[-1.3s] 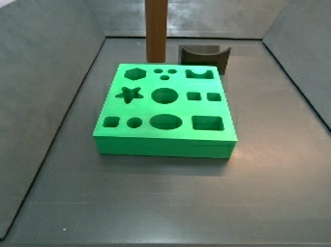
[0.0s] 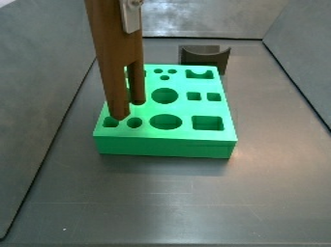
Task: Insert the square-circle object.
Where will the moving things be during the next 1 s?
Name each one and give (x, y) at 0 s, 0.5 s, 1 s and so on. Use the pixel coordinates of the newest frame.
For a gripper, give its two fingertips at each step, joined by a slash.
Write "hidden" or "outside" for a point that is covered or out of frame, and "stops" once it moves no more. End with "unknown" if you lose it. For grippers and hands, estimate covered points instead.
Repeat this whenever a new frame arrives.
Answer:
brown square-circle peg: (117, 44) (116, 64) (118, 78)
robot gripper: (132, 31)/(108, 24) (127, 51)/(113, 41) (122, 65)/(118, 53)

